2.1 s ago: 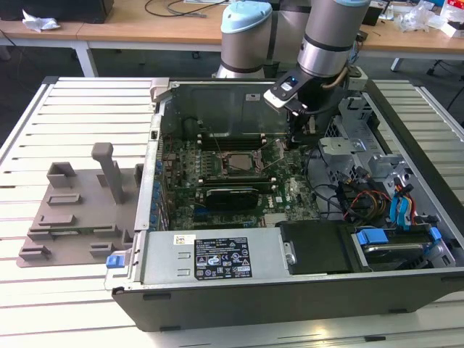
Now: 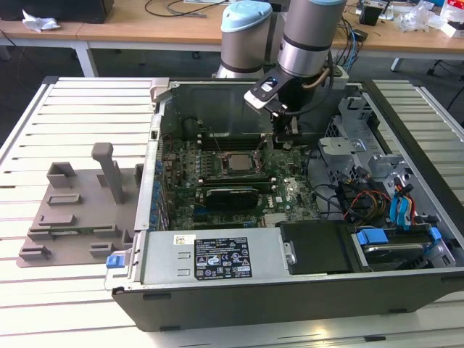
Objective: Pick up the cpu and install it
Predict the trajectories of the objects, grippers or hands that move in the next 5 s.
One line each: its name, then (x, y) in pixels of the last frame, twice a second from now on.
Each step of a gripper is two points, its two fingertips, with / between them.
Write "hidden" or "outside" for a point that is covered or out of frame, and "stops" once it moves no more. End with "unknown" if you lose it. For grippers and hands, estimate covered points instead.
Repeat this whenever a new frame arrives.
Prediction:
metal CPU socket retention plate: (263, 152) (261, 151) (258, 151) (256, 151) (253, 152) (251, 152) (249, 153) (247, 154) (245, 156) (244, 159) (242, 161)
gripper: (276, 148)/(276, 148) (272, 148)/(272, 148) (267, 148)/(267, 148) (262, 148)/(262, 148) (259, 148)/(259, 148) (254, 150)/(254, 150) (251, 152)/(251, 152) (250, 154)/(250, 154) (248, 157)/(248, 157) (242, 159)/(242, 159) (234, 160)/(234, 160)

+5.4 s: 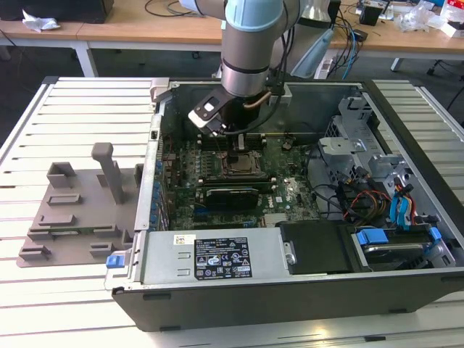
gripper: (232, 161)/(232, 161) (234, 162)/(234, 162) (236, 160)/(236, 160) (236, 158)/(236, 158) (236, 158)/(236, 157) (237, 155)/(237, 154) (237, 153)/(237, 153) (237, 150)/(237, 150) (237, 147)/(237, 147) (238, 144)/(238, 144) (238, 142)/(238, 142)

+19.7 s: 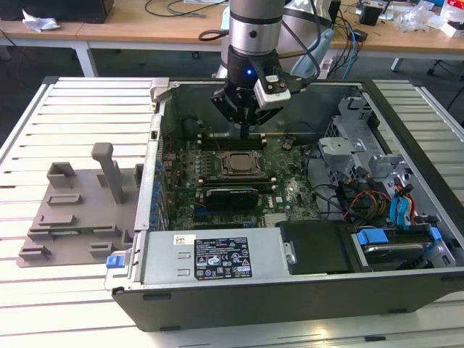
gripper: (244, 139)/(244, 139) (244, 139)/(244, 139) (244, 139)/(244, 139) (245, 139)/(244, 139) (245, 138)/(245, 138) (244, 138)/(244, 139) (237, 139)/(237, 139) (235, 139)/(234, 139) stops

